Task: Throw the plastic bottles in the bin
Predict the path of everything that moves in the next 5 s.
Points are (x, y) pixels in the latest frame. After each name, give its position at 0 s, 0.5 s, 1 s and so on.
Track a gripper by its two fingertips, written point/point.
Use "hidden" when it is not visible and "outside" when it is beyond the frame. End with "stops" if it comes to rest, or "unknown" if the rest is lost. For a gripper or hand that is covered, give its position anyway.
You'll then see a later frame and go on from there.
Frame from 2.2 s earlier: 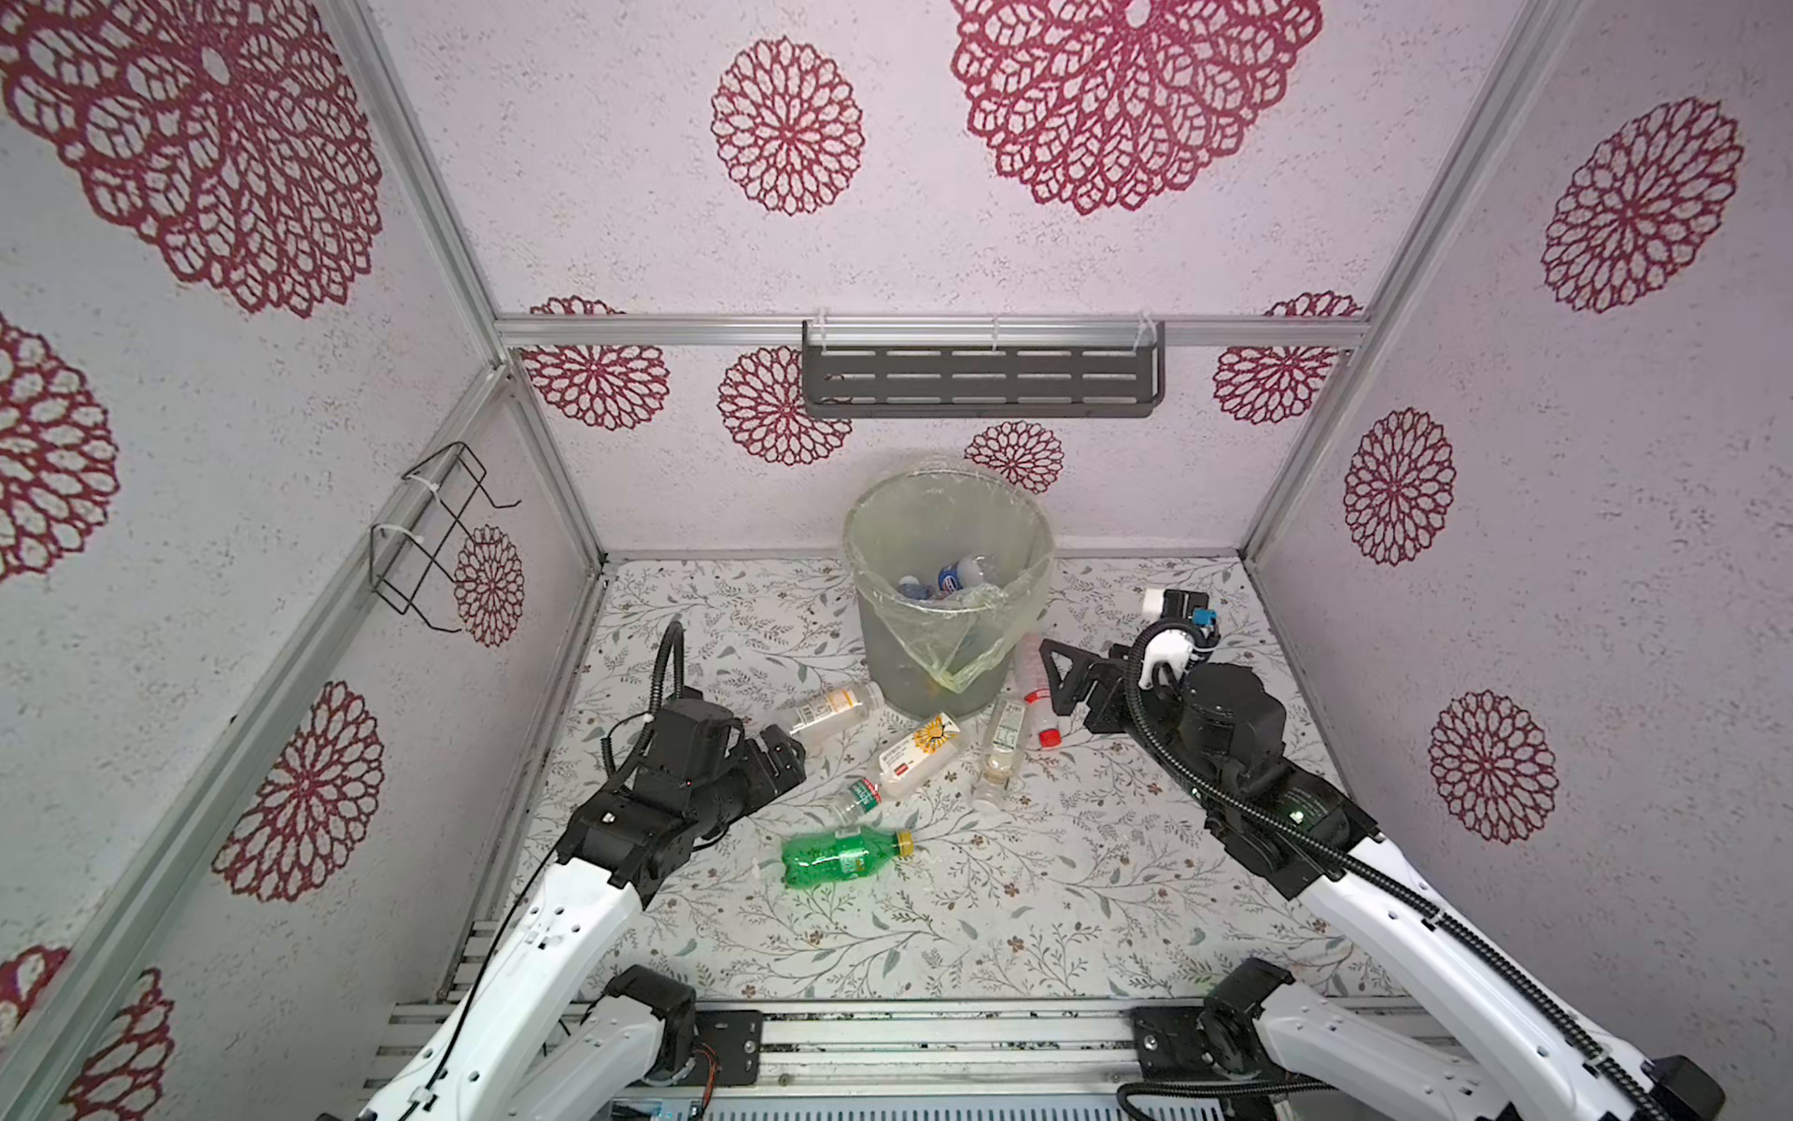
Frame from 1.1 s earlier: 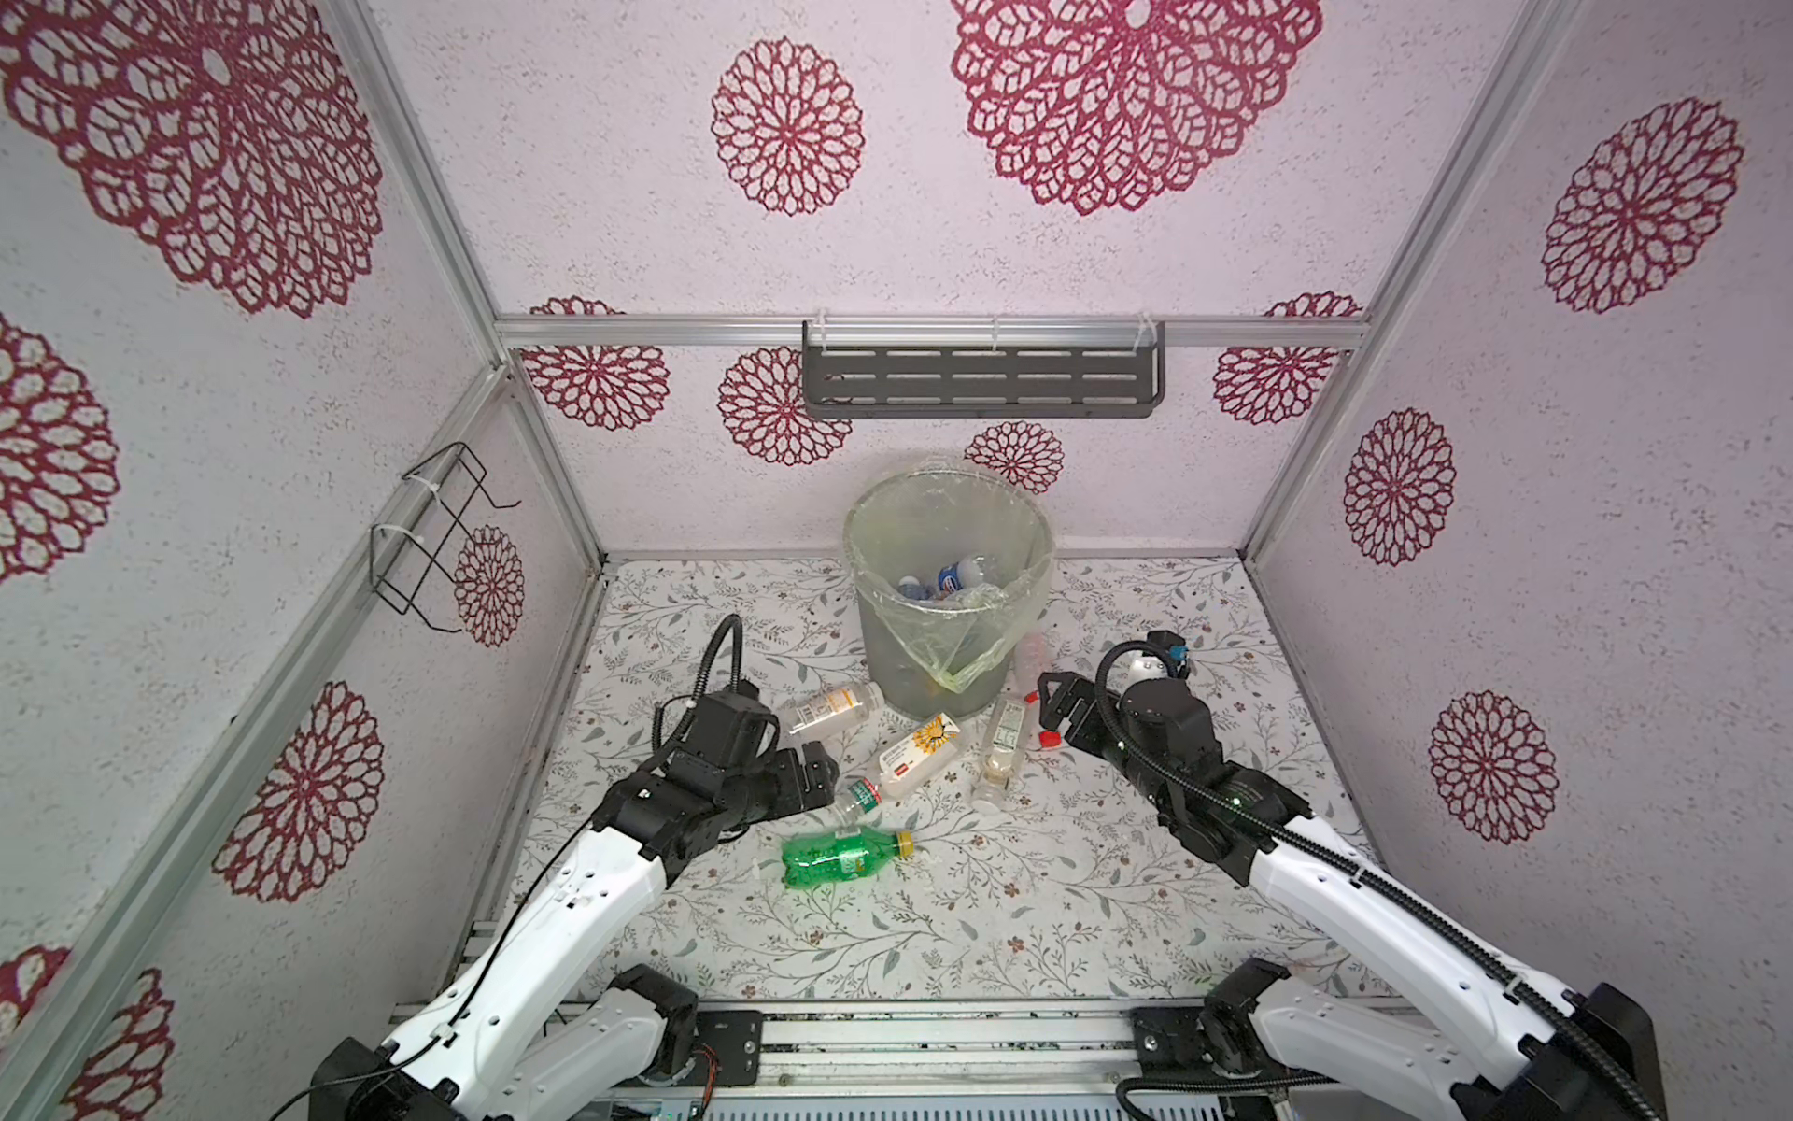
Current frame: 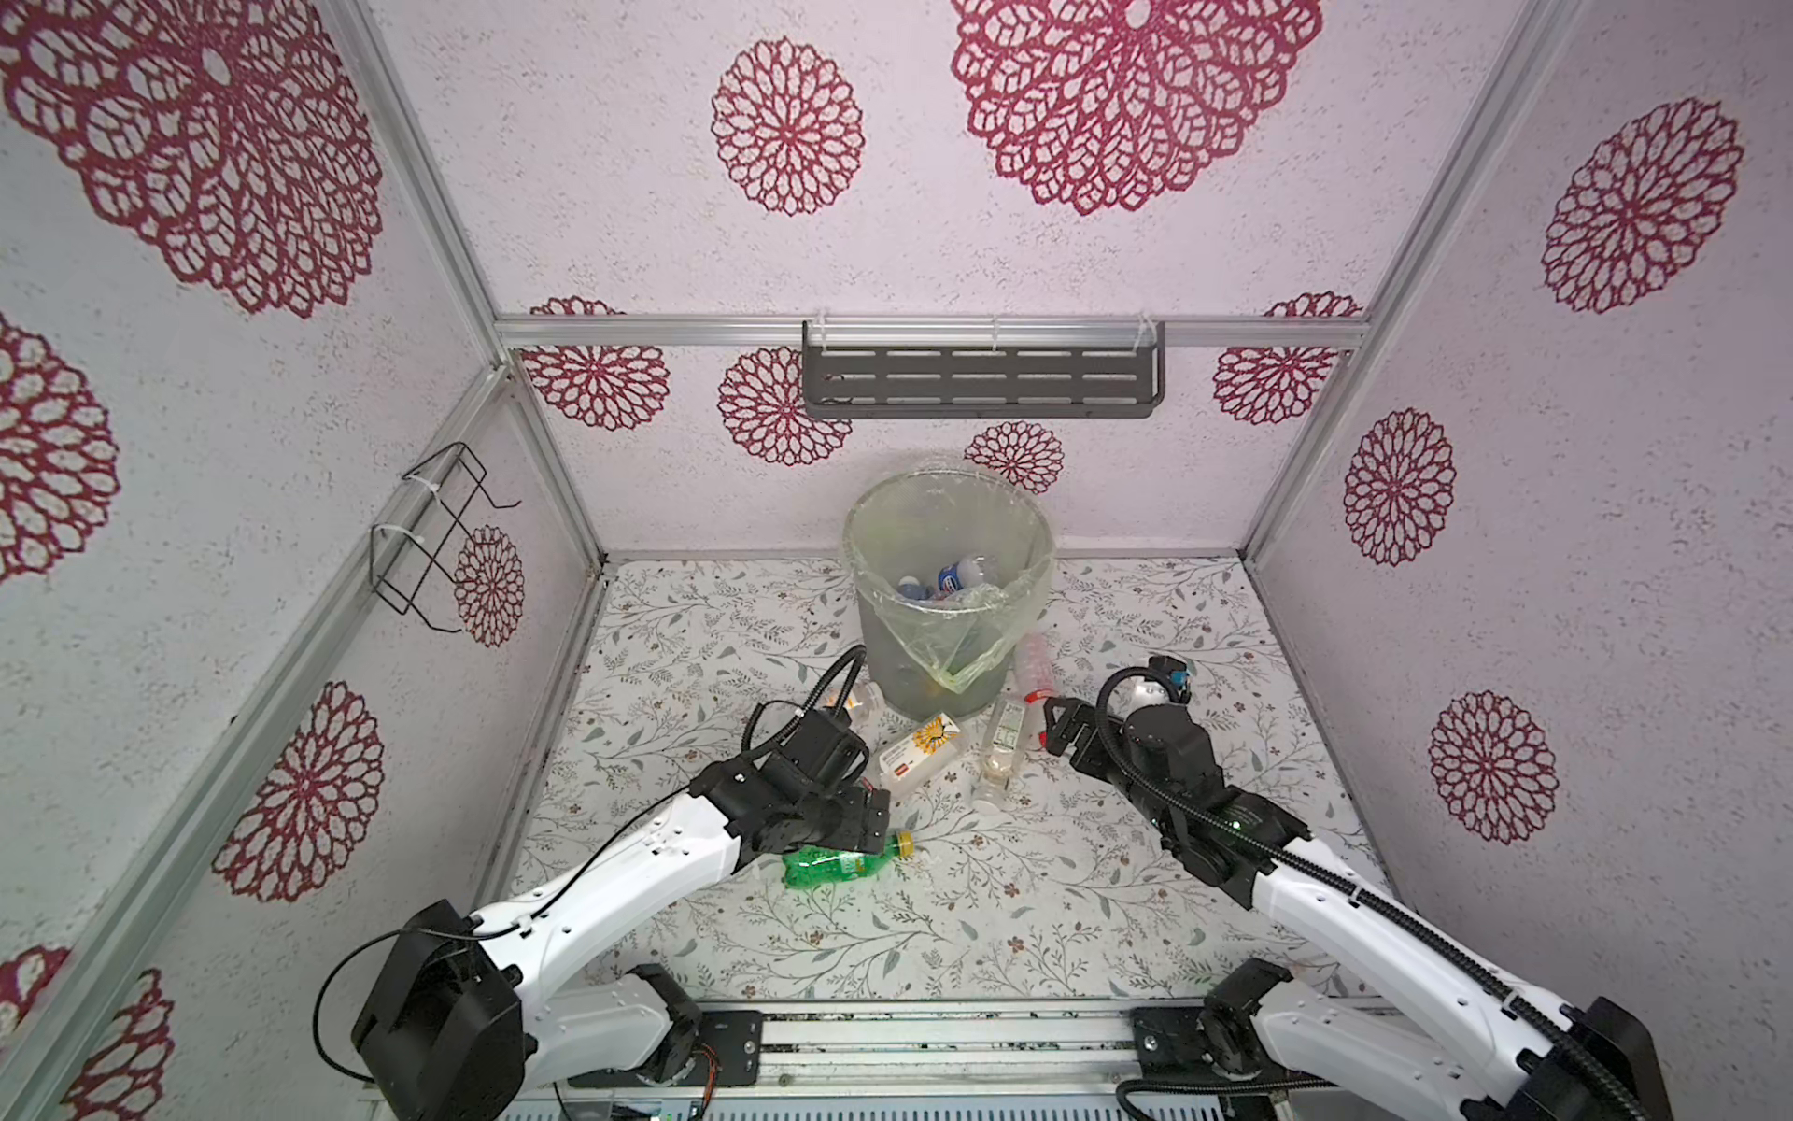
green bottle with yellow cap: (843, 855) (843, 858) (846, 865) (846, 881) (855, 891) (863, 893) (871, 885) (881, 871) (885, 844) (849, 819) (828, 800)
robot's left gripper: (815, 812)/(887, 822) (811, 832)/(882, 857) (811, 837)/(881, 864) (823, 860)/(894, 886) (841, 878)/(896, 897) (853, 879)/(900, 894) (864, 869)/(909, 882) (877, 854)/(921, 866) (875, 833)/(919, 839) (831, 808)/(870, 803) (812, 806)/(846, 795)

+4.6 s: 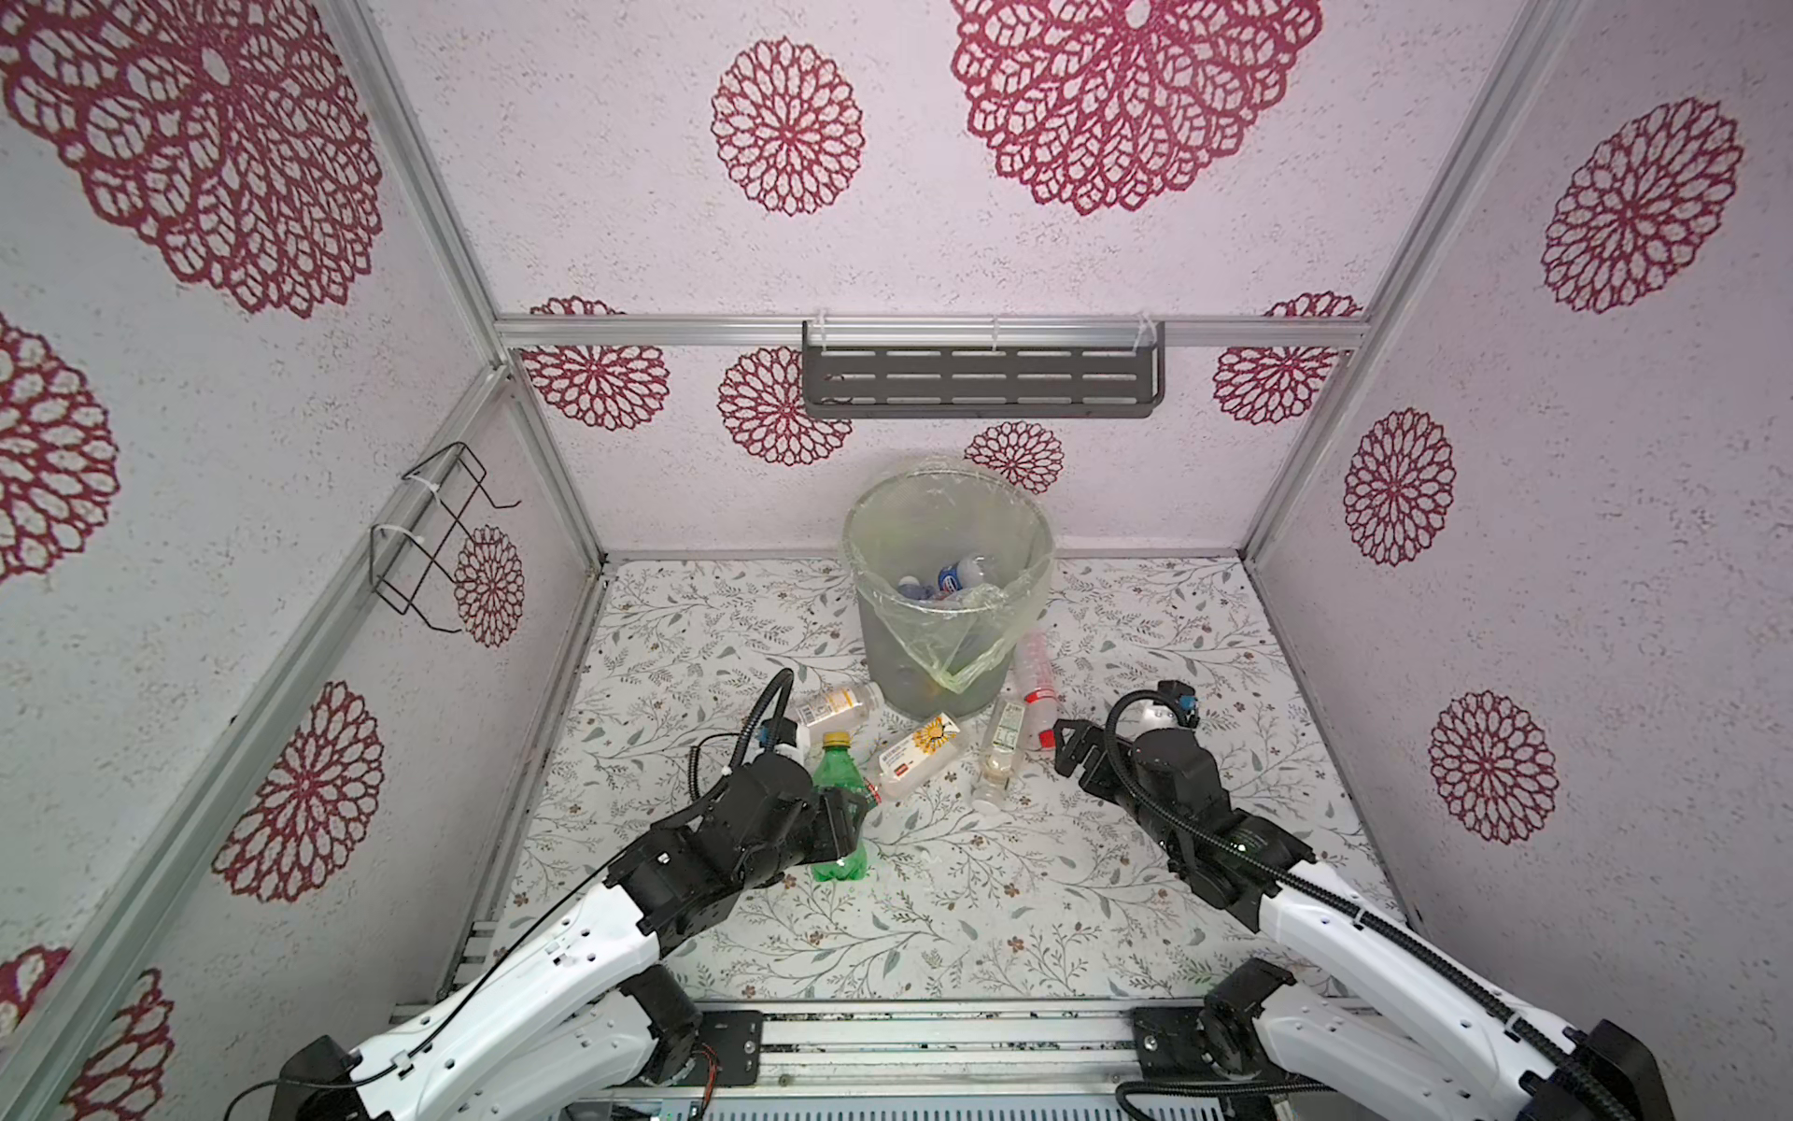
green bottle with yellow cap: (838, 813) (824, 795) (831, 753) (825, 711) (827, 640) (881, 578) (964, 568) stops
robot's left gripper: (825, 810)/(863, 804) (813, 801)/(845, 788) (827, 753)/(851, 740) (825, 691)/(849, 679) (800, 699)/(827, 683) (863, 523)/(901, 492) (769, 500)/(824, 458) (730, 642)/(788, 605) (723, 698)/(781, 664) (729, 748)/(786, 713) (726, 763)/(784, 727)
robot's right gripper: (1058, 725)/(1118, 752) (1049, 727)/(1109, 754) (1047, 728)/(1107, 754) (1046, 729)/(1106, 755) (1042, 729)/(1101, 755) (1044, 725)/(1103, 751) (1051, 723)/(1111, 751) (1059, 726)/(1119, 766) (1054, 730)/(1113, 771) (1025, 732)/(1093, 754) (1022, 716)/(1091, 725)

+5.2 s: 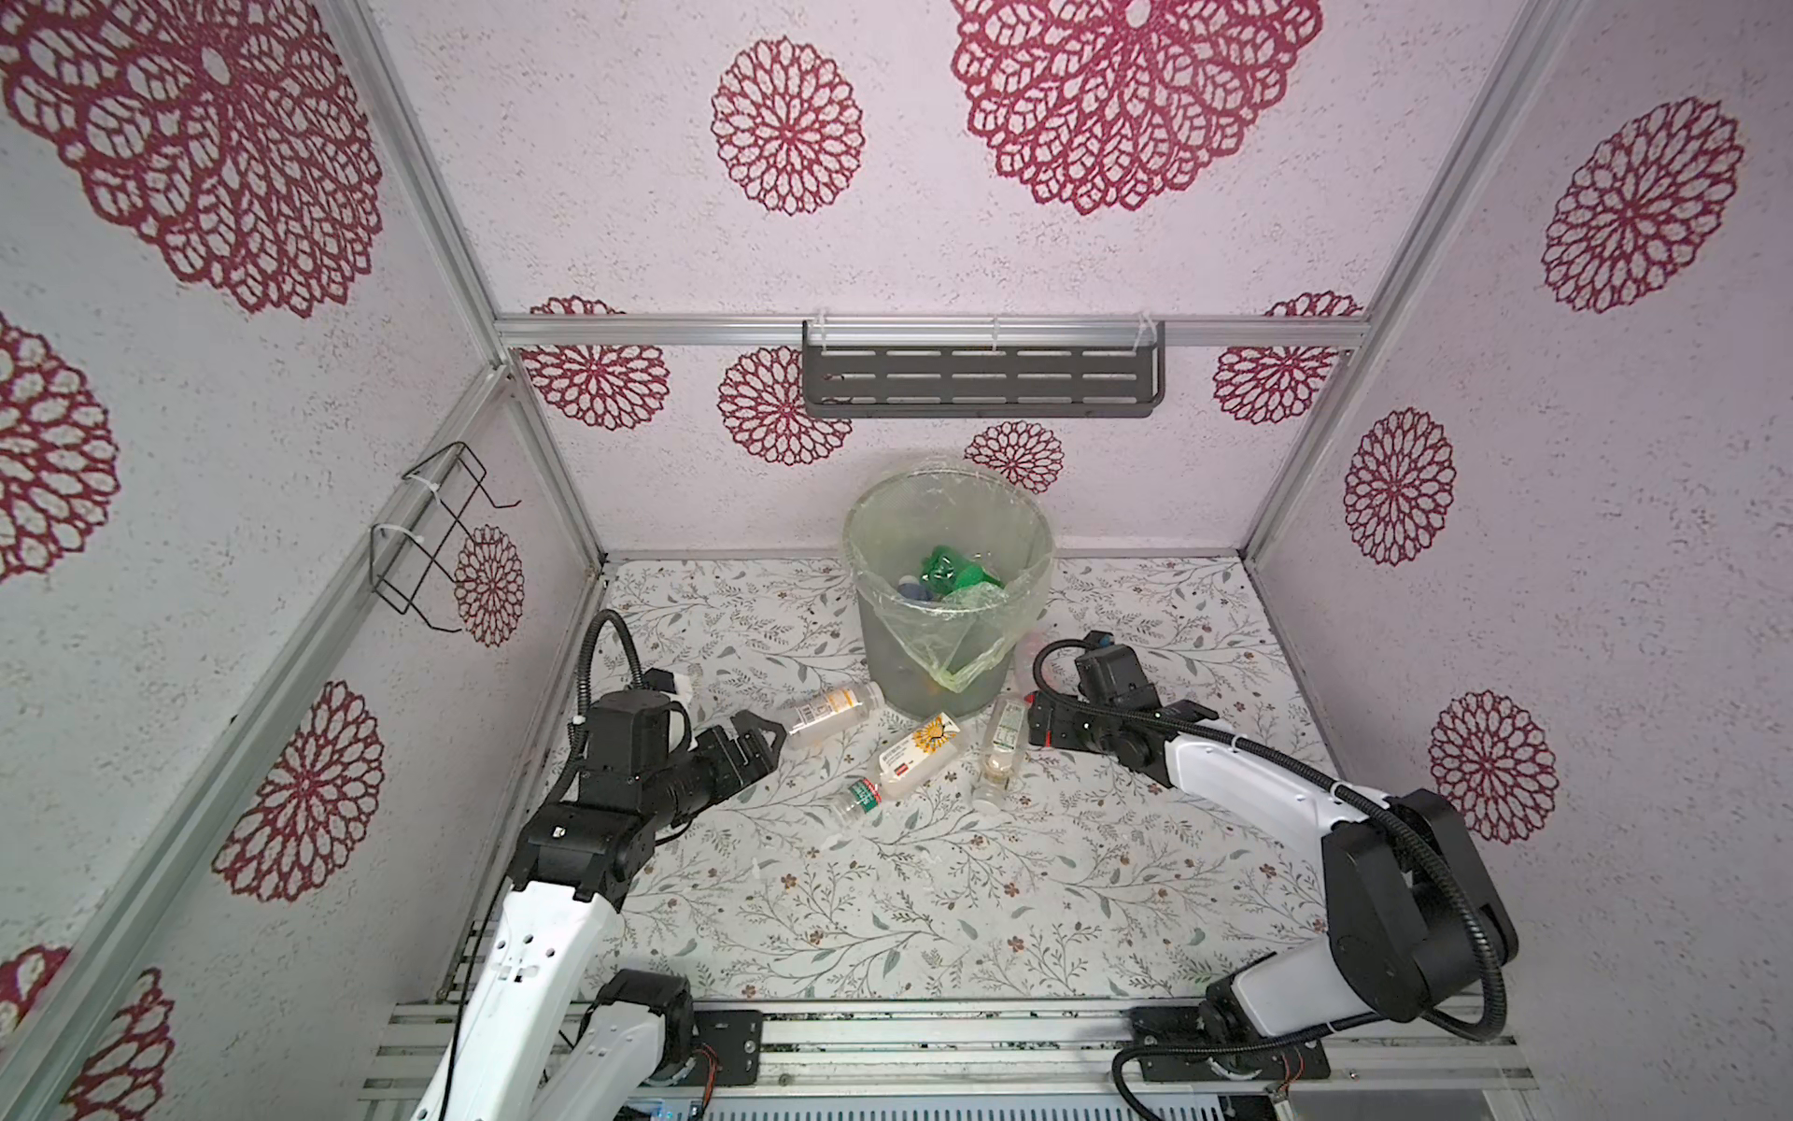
clear bottle with red cap: (1039, 689) (1039, 689) (1039, 689) (1046, 687) (1052, 687) (1065, 675) (1076, 661) (1090, 656) (1098, 659) (1104, 673) (1097, 659)
robot's right gripper: (1031, 716)/(1098, 725) (1035, 724)/(1097, 727) (1028, 708)/(1081, 710) (1032, 707)/(1070, 709) (1041, 713)/(1065, 717) (1047, 701)/(1069, 706) (1059, 696)/(1079, 702) (1070, 697)/(1089, 703) (1076, 705)/(1093, 709) (1080, 725)/(1097, 728) (1083, 728)/(1099, 730)

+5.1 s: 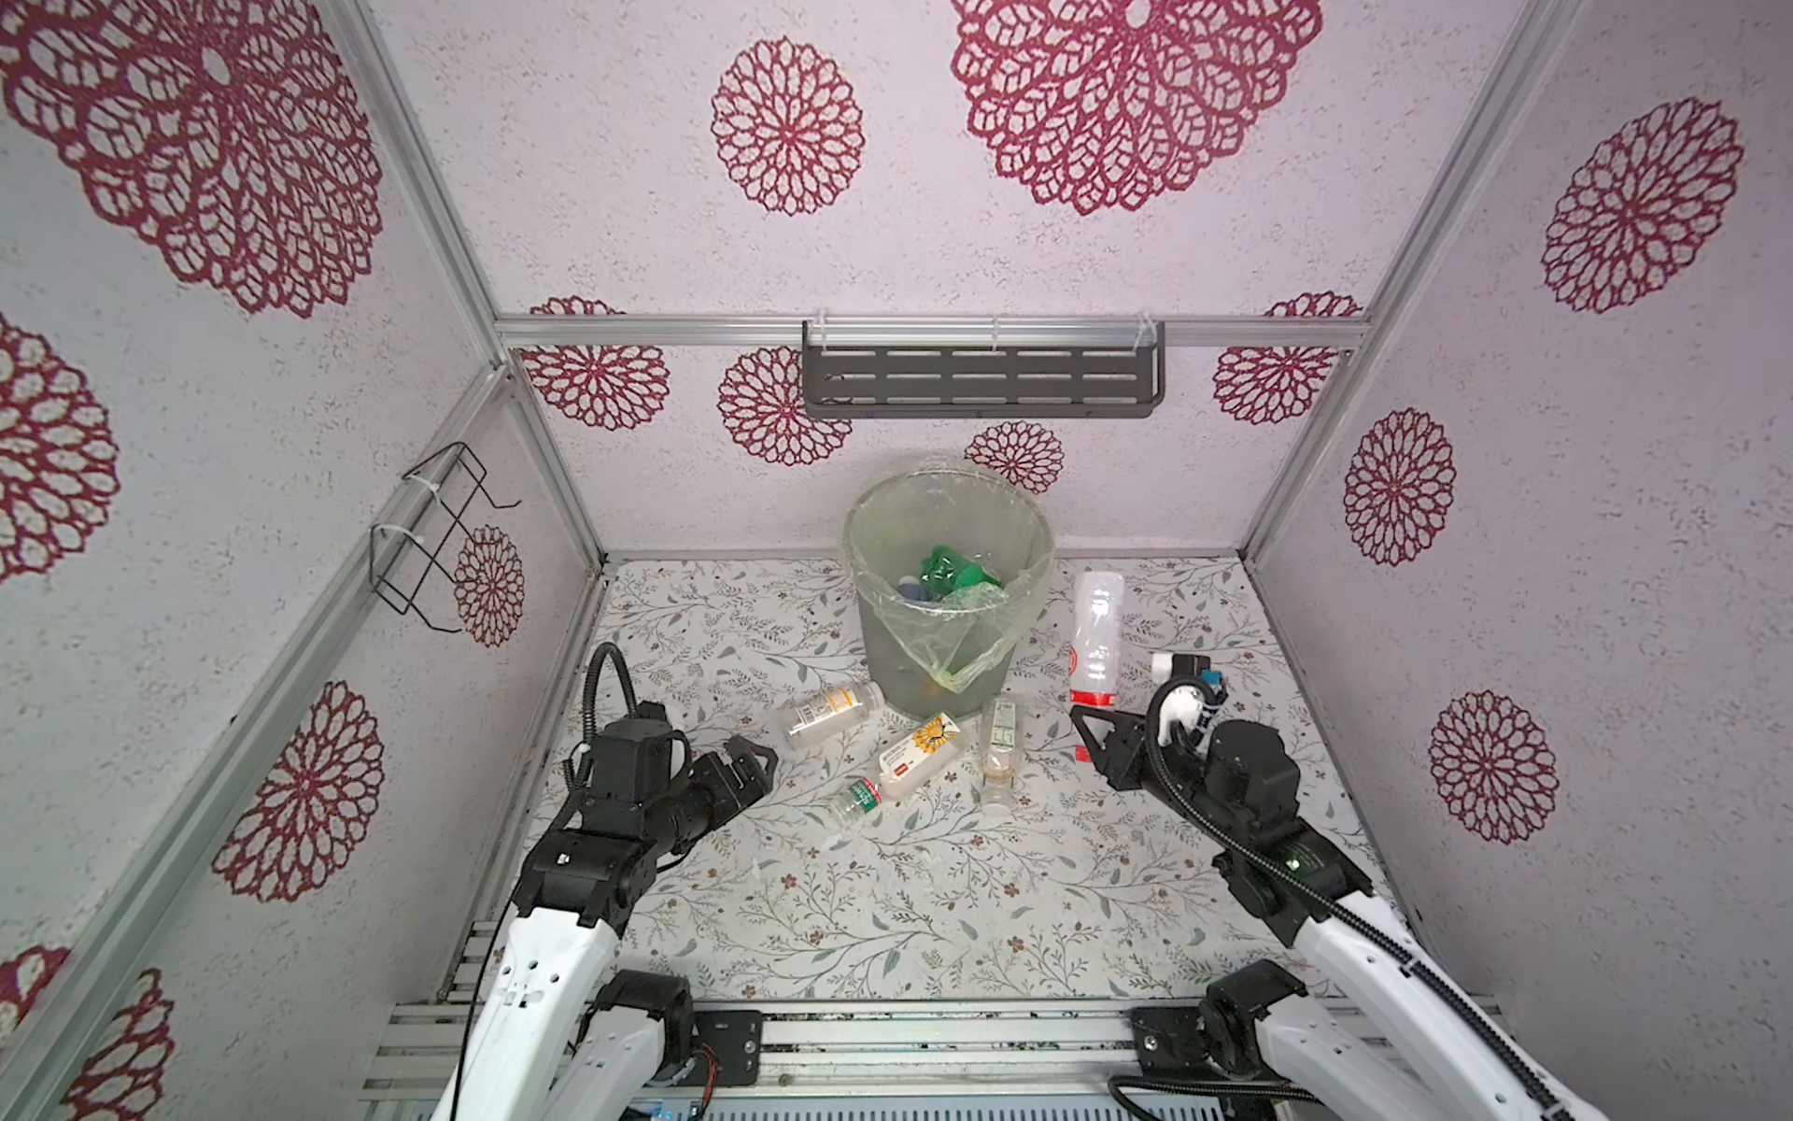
clear bottle with red cap: (1095, 656) (988, 598) (900, 551) stops
robot's left gripper: (719, 798)/(775, 756) (720, 798)/(775, 756) (718, 792)/(775, 751) (719, 792)/(775, 751) (726, 801)/(781, 759) (735, 802)/(787, 759) (744, 808)/(794, 765) (752, 809)/(803, 767) (759, 815)/(814, 776) stops
robot's right gripper: (1070, 711)/(1087, 711) (947, 512)/(1002, 519) (1002, 566)/(1068, 574) (1029, 630)/(1098, 641) (1036, 670)/(1102, 683) (1037, 700)/(1102, 715) (1017, 718)/(1079, 733) (1005, 735)/(1066, 751) (995, 752)/(1053, 767) (978, 746)/(1035, 759) (973, 758)/(1028, 770)

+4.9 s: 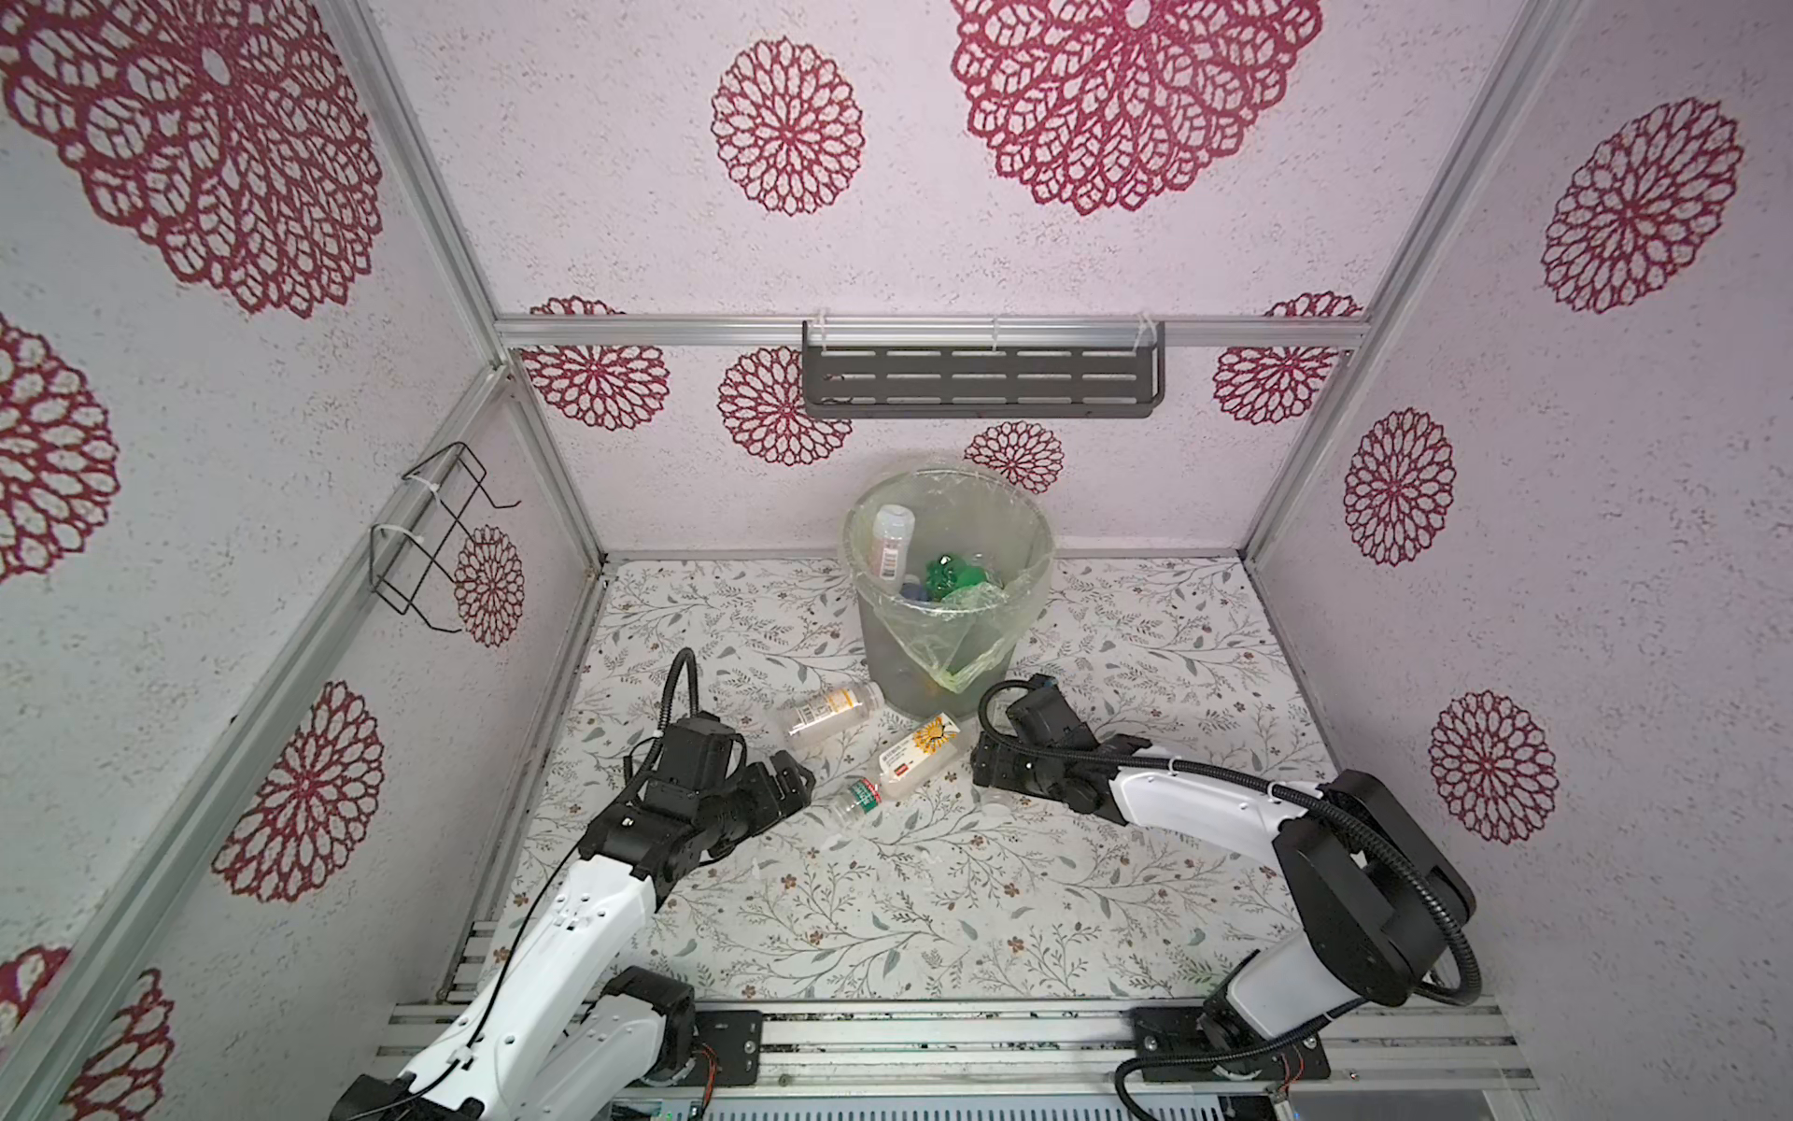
clear square bottle with pale label: (997, 745) (997, 745) (1000, 745) (1006, 743) (1013, 733) (1025, 714) (1041, 695) (1058, 675) (1070, 657) (1098, 671) (1073, 619)
robot's right gripper: (973, 758)/(1028, 770) (977, 762)/(1025, 774) (982, 764)/(1015, 773) (984, 765)/(1015, 773) (992, 758)/(1023, 765) (1006, 746)/(1037, 753) (1016, 727)/(1045, 734) (1029, 701)/(1057, 707) (1037, 680)/(1064, 685) (1068, 706)/(1094, 709) (1049, 673)/(1077, 677)

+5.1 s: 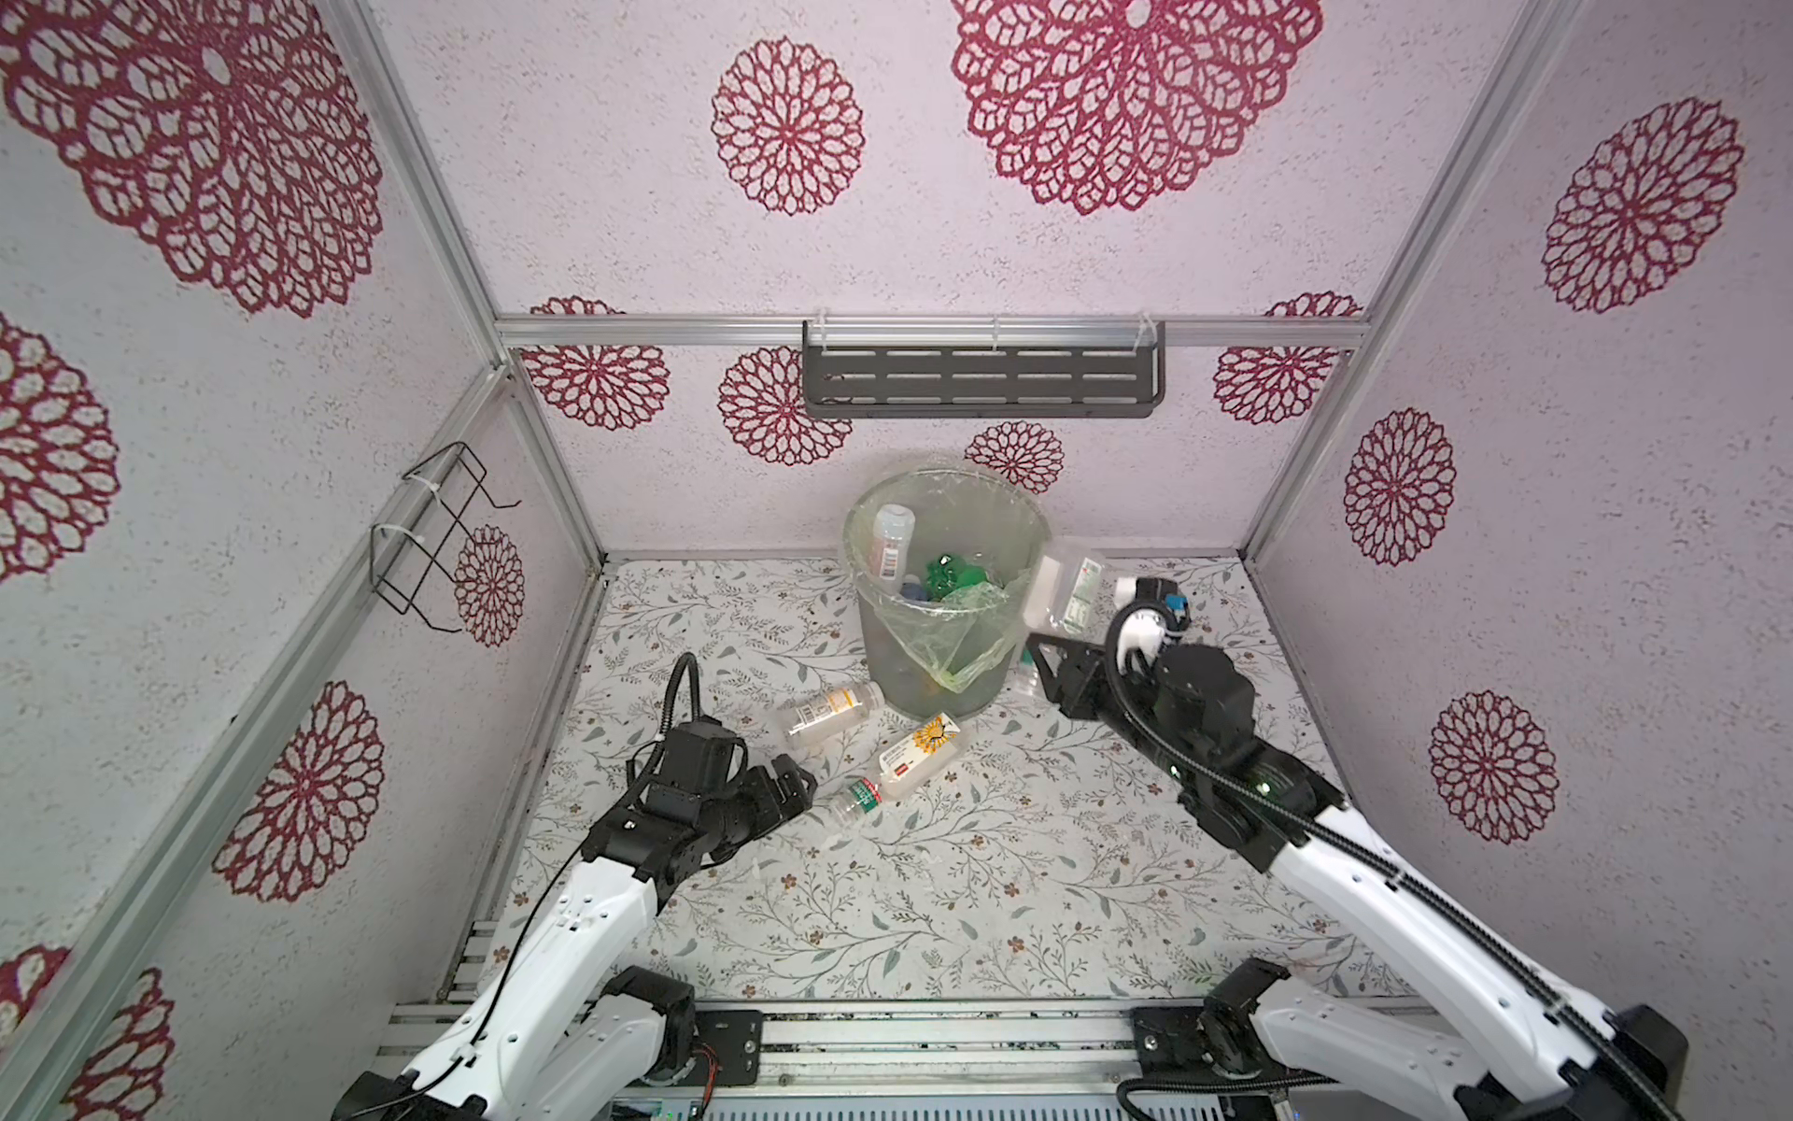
clear square bottle with pale label: (1065, 605) (943, 598) (898, 584) (883, 575) stops
robot's left gripper: (759, 820)/(816, 783) (751, 798)/(810, 762) (752, 801)/(813, 766) (762, 794)/(822, 761) (790, 774)/(854, 750) (818, 759)/(886, 746) (844, 760)/(913, 761) (861, 755)/(927, 766) (872, 759)/(937, 776) (885, 782)/(930, 793) (890, 808)/(931, 818)
robot's right gripper: (1031, 637)/(1060, 642) (956, 486)/(1018, 509) (1048, 591)/(1115, 609) (1082, 678)/(1150, 698) (1078, 713)/(1146, 730) (1066, 732)/(1131, 747) stops

